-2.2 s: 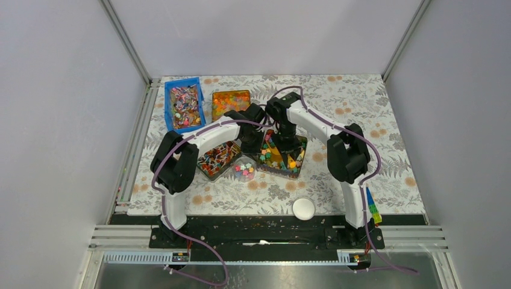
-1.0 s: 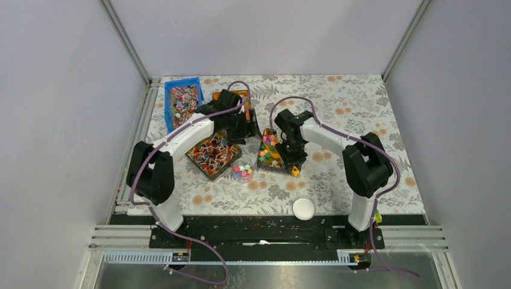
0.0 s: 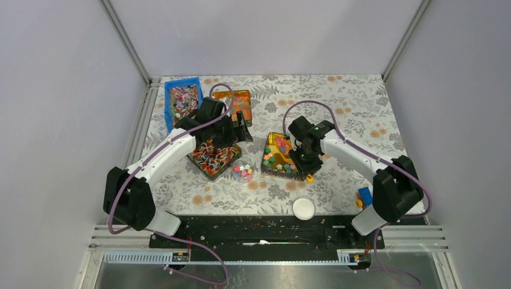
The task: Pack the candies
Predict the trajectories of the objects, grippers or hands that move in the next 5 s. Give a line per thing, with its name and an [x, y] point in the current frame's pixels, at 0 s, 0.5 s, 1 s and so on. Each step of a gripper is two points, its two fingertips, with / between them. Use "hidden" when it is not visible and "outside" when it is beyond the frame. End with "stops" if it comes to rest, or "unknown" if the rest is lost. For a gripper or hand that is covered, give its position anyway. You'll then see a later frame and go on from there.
yellow plastic scoop: [291, 156] [297, 163] [289, 171] [278, 177] [265, 181] [258, 181] [255, 181] [254, 181] [253, 181] [252, 180] [268, 163]
robot's left gripper: [232, 145]/[252, 139] [219, 155]/[240, 151] [211, 168]/[232, 163] [212, 169]/[232, 164] [212, 170]/[233, 165] [213, 171]/[234, 167] [212, 171]/[233, 167] [212, 172]/[233, 168] [212, 171]/[233, 167] [213, 167]/[235, 164] [219, 151]/[240, 148]
robot's right gripper: [303, 179]/[308, 176] [309, 189]/[315, 186] [305, 200]/[311, 197] [294, 197]/[299, 193] [282, 202]/[287, 199] [273, 201]/[278, 198] [268, 201]/[274, 199] [264, 197]/[270, 197] [262, 196]/[268, 197] [263, 195]/[269, 196] [278, 185]/[284, 183]

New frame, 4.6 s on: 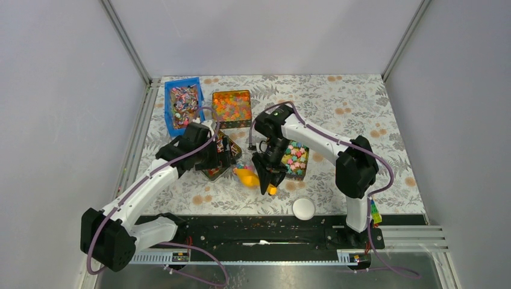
yellow plastic scoop: [252, 180] [274, 157] [290, 151] [303, 156] [307, 159] [303, 157] [300, 155] [298, 154] [296, 157] [291, 161] [286, 156]
gold tin of star candies: [285, 156] [285, 156] [285, 156] [285, 156] [285, 156] [281, 157] [277, 154] [276, 152] [275, 156] stops
robot's left gripper: [214, 165]/[235, 162] [223, 143]/[244, 140] [241, 144]/[257, 140] [263, 140]/[275, 139] [265, 137]/[278, 140] [264, 141]/[264, 141] [255, 147]/[255, 147] [252, 146]/[253, 146] [254, 142]/[260, 143] [251, 138]/[265, 138] [258, 148]/[271, 145]
robot's right gripper: [263, 194]/[269, 194] [288, 177]/[293, 174] [308, 173]/[314, 171] [312, 179]/[319, 179] [313, 182]/[319, 182] [309, 179]/[315, 179] [304, 172]/[311, 172] [304, 173]/[310, 173] [304, 176]/[310, 175] [304, 182]/[310, 181] [296, 175]/[302, 173]

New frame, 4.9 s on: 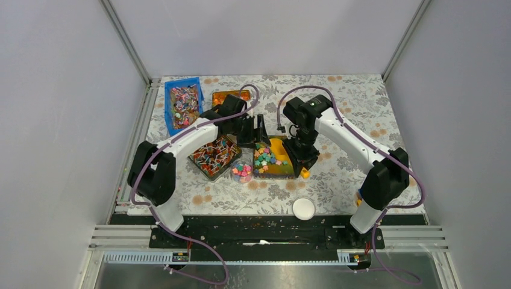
yellow plastic scoop: [287, 156] [285, 156] [288, 160] [289, 165] [286, 167] [280, 165] [275, 161] [277, 161] [278, 162] [278, 164] [274, 169]
robot's left gripper: [257, 147]/[270, 144] [261, 150]/[271, 148] [245, 150]/[256, 148] [251, 151]/[255, 151] [258, 150]/[259, 150] [258, 149]/[260, 149] [258, 149]/[259, 149] [255, 147]/[263, 147] [242, 136]/[255, 133] [232, 144]/[246, 141] [216, 155]/[231, 152]
robot's right gripper: [297, 176]/[302, 174] [292, 171]/[298, 169] [298, 171]/[304, 169] [299, 176]/[305, 173] [297, 177]/[303, 175] [291, 179]/[297, 177] [283, 175]/[289, 173] [289, 181]/[294, 179] [292, 184]/[298, 182] [293, 185]/[299, 182] [292, 193]/[297, 190]

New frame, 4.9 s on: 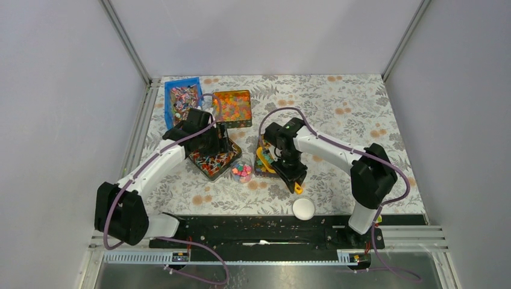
yellow plastic scoop: [275, 168] [265, 175] [254, 178] [252, 183] [250, 183] [248, 182] [246, 181] [247, 181] [253, 183] [261, 171] [269, 157]
robot's left gripper: [218, 153]/[232, 150] [209, 163]/[225, 160] [208, 166]/[225, 163] [208, 167]/[225, 164] [209, 167]/[225, 164] [209, 167]/[226, 164] [210, 168]/[227, 165] [213, 162]/[230, 159] [215, 161]/[232, 158] [225, 157]/[241, 153] [251, 149]/[264, 144]
robot's right gripper: [292, 192]/[297, 188] [284, 199]/[289, 195] [271, 202]/[276, 199] [266, 206]/[271, 204] [261, 203]/[266, 203] [257, 200]/[262, 201] [251, 197]/[256, 200] [252, 198]/[257, 200] [259, 201]/[265, 203] [279, 193]/[285, 191] [283, 175]/[289, 172]

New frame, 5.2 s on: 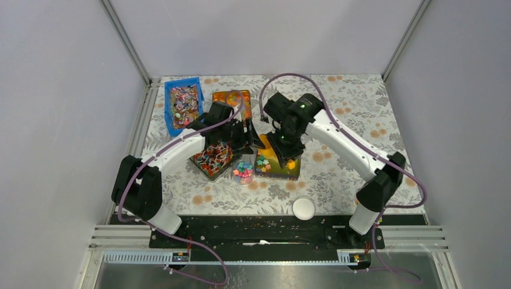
yellow plastic scoop: [273, 151] [290, 156] [303, 161] [305, 167] [301, 166] [293, 163] [289, 159] [288, 156] [287, 156] [284, 162] [282, 167]
robot's left gripper: [254, 152]/[264, 147] [255, 148]/[267, 143] [261, 132]/[273, 135] [272, 134]/[280, 138] [269, 140]/[270, 140] [264, 148]/[265, 148] [266, 151]/[266, 151] [265, 152]/[267, 152] [258, 147]/[270, 147] [239, 142]/[255, 140] [227, 155]/[243, 153]
robot's right gripper: [282, 167]/[288, 164] [289, 162]/[296, 160] [310, 166]/[316, 165] [310, 173]/[317, 173] [304, 170]/[310, 169] [297, 166]/[304, 166] [295, 168]/[302, 167] [294, 171]/[300, 170] [297, 170]/[302, 169] [300, 175]/[305, 173] [297, 187]/[303, 184]

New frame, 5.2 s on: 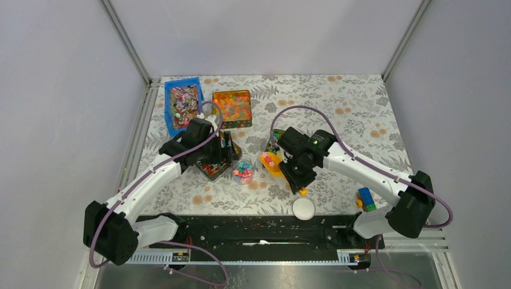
yellow plastic scoop: [280, 170] [270, 175] [262, 180] [260, 182] [257, 181] [253, 180] [255, 178] [270, 167] [280, 165] [281, 163] [292, 156]
robot's left gripper: [220, 160]/[238, 158] [211, 167]/[230, 164] [210, 170]/[229, 167] [210, 171]/[229, 169] [210, 172]/[229, 169] [210, 172]/[229, 169] [210, 172]/[229, 170] [218, 172]/[235, 170] [237, 173]/[239, 173] [233, 173]/[242, 174] [225, 163]/[242, 165]
robot's right gripper: [294, 193]/[299, 189] [281, 197]/[286, 193] [278, 198]/[283, 194] [276, 198]/[281, 194] [273, 196]/[278, 192] [270, 195]/[275, 191] [270, 195]/[276, 190] [285, 184]/[291, 182] [290, 184]/[296, 182] [290, 183]/[296, 181] [300, 176]/[306, 175]

